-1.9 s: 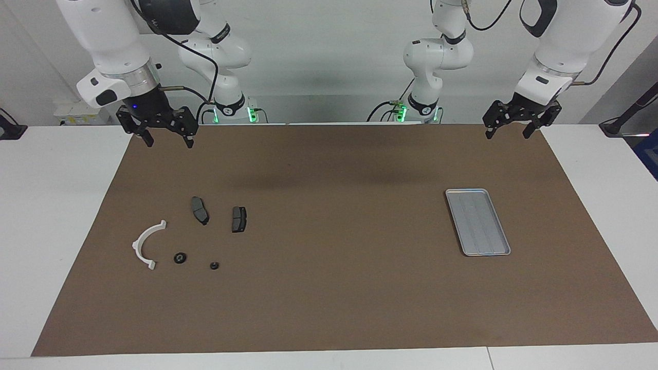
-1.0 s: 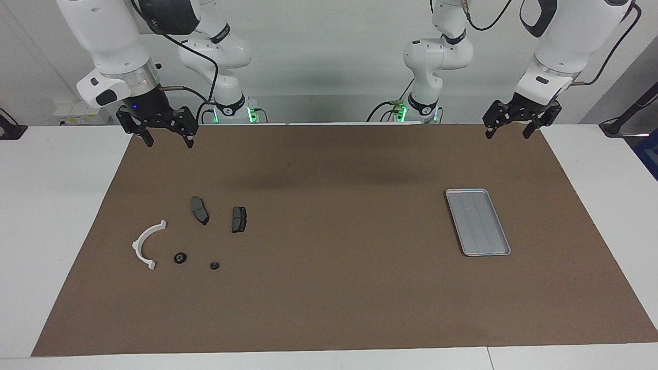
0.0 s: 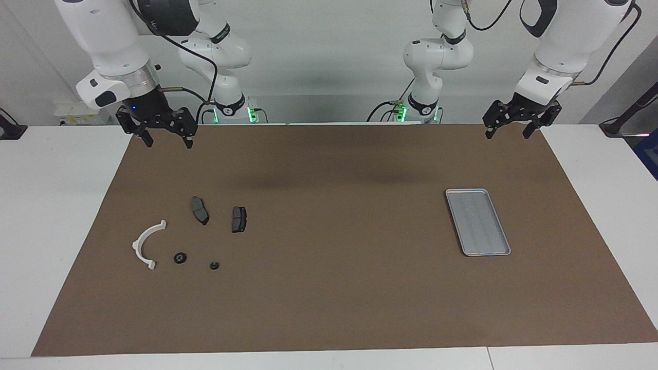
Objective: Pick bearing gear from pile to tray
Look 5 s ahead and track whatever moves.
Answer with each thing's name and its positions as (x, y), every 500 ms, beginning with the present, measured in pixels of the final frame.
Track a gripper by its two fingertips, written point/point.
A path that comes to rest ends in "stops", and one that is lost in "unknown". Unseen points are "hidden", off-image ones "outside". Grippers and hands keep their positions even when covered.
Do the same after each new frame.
robot's right gripper: (152, 144)/(189, 146) (151, 146)/(188, 148) (157, 162)/(192, 165) (164, 171)/(195, 180) (171, 200)/(200, 210) (181, 225)/(206, 237) (190, 243)/(214, 256) (204, 253)/(228, 267) stops

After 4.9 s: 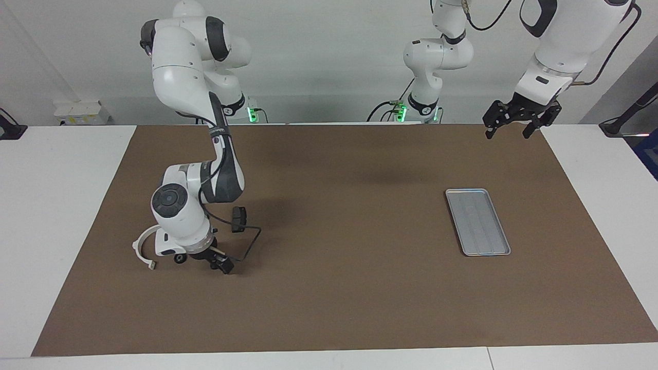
small black bearing gear: (215, 265) (215, 265) (215, 265) (216, 267) (216, 267) (217, 267) (214, 261) (210, 239) (214, 216) (252, 201) (309, 188)
robot's right gripper: (203, 256)/(225, 271) (204, 257)/(225, 271) (206, 261)/(223, 272) (209, 265)/(220, 272) (211, 266)/(217, 270) (212, 265)/(218, 269) (208, 261)/(215, 264) (202, 237)/(210, 240) (207, 211)/(215, 214) (247, 199)/(255, 202) (302, 185)/(309, 188)

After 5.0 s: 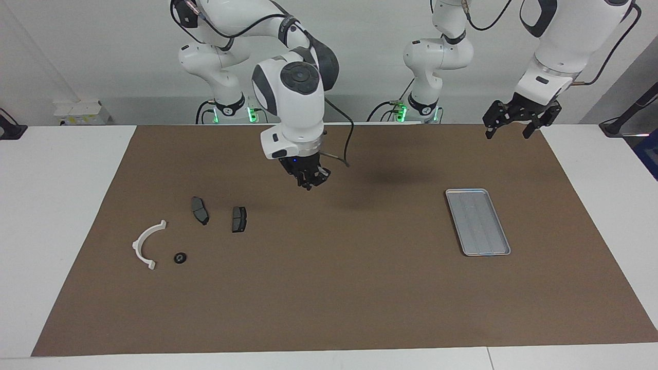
small black bearing gear: (308, 188) (329, 197) (340, 211) (348, 221) (345, 222) (341, 221) stops
robot's left gripper: (491, 136)/(525, 135) (491, 136)/(525, 135) (491, 136)/(525, 135) (491, 136)/(525, 135) (486, 136)/(520, 136) (481, 138)/(515, 138) (481, 142)/(515, 142) (462, 152)/(496, 151) (394, 181)/(425, 178) (346, 206)/(374, 201) (334, 219)/(361, 214)
robot's right gripper: (301, 185)/(308, 188) (323, 194)/(329, 197) (337, 212)/(343, 215) (343, 221)/(349, 224) (337, 221)/(343, 224) (336, 220)/(344, 224) (319, 211)/(343, 225) (275, 209)/(303, 223) (214, 212)/(248, 219) (171, 220)/(206, 224) (157, 230)/(190, 233)

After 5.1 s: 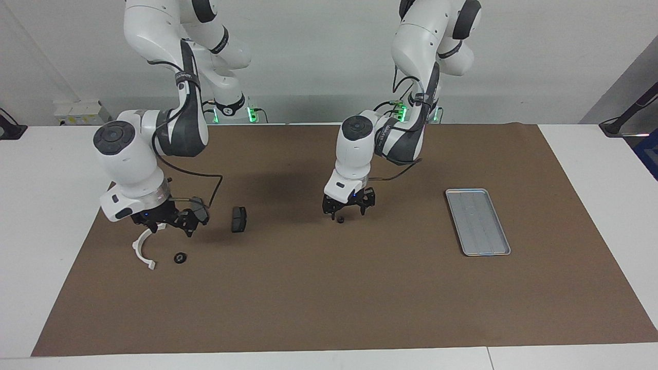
small black bearing gear: (340, 220) (340, 220) (340, 220) (340, 220) (353, 221) (376, 224) (457, 208) (487, 216) (495, 214) (486, 211) (476, 209)
larger black bearing gear: (180, 258) (180, 258) (180, 258) (180, 258) (180, 258) (181, 258) (181, 257) (173, 243) (176, 222) (203, 207) (243, 197)
robot's left gripper: (334, 219)/(361, 215) (335, 221)/(362, 216) (332, 222)/(358, 217) (333, 224)/(358, 219) (341, 224)/(350, 222) (356, 226)/(364, 224) (453, 210)/(462, 210) (502, 219)/(511, 220) (496, 216)/(504, 216) (486, 215)/(494, 215) (474, 209)/(481, 210)
robot's right gripper: (157, 231)/(189, 234) (161, 244)/(191, 249) (164, 252)/(191, 260) (167, 251)/(192, 261) (171, 253)/(191, 261) (177, 256)/(187, 260) (177, 256)/(187, 259) (169, 245)/(180, 248) (171, 218)/(183, 221) (194, 202)/(207, 204) (247, 192)/(259, 195)

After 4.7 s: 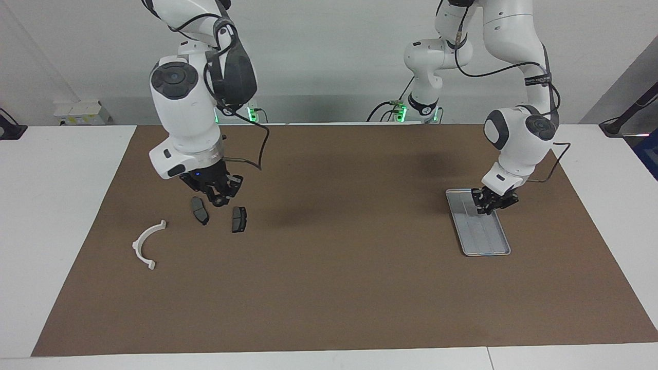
small black bearing gear: (480, 211) (474, 208) (467, 205) stops
larger black bearing gear: (218, 201) (262, 194) (305, 187) (325, 198) (334, 212) (335, 218) stops
robot's left gripper: (481, 213)/(488, 214) (468, 207)/(475, 208) (466, 207)/(473, 207) (467, 207)/(473, 208) (463, 206)/(481, 208) (465, 207)/(493, 210) (461, 208)/(489, 210) (459, 209)/(487, 210) (453, 210)/(480, 210) (402, 201)/(430, 199) (350, 195)/(378, 191)
robot's right gripper: (213, 199)/(226, 201) (274, 184)/(286, 188) (303, 182)/(314, 186) (321, 197)/(331, 201) (334, 210)/(343, 214) (330, 218)/(340, 221) (331, 219)/(340, 223) (326, 218)/(345, 228) (304, 214)/(328, 228) (260, 203)/(290, 215) (197, 200)/(232, 204)

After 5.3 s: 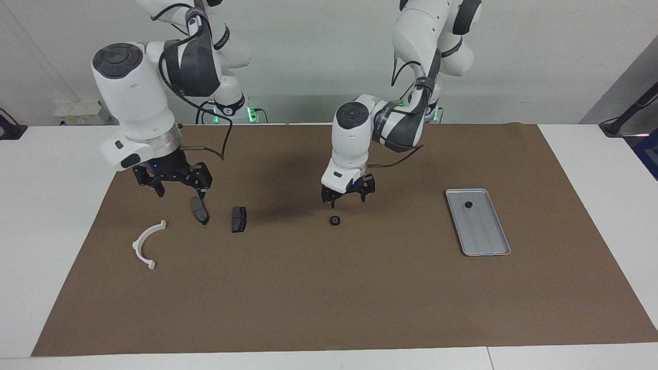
larger black bearing gear: (334, 221) (334, 221) (334, 221) (334, 221) (334, 221) (334, 221) (335, 221) (348, 221) (416, 225) (479, 232) (496, 240)
robot's left gripper: (334, 207)/(361, 201) (328, 219)/(356, 213) (327, 225)/(354, 219) (327, 226)/(353, 220) (324, 223)/(350, 218) (324, 225)/(349, 221) (331, 226)/(341, 224) (338, 226)/(348, 223) (405, 231)/(417, 229) (491, 232)/(504, 232) (490, 245)/(502, 246)
robot's right gripper: (164, 194)/(201, 196) (158, 194)/(196, 195) (160, 194)/(197, 195) (159, 194)/(197, 194) (160, 177)/(198, 176) (158, 159)/(196, 158) (159, 146)/(196, 146) stops

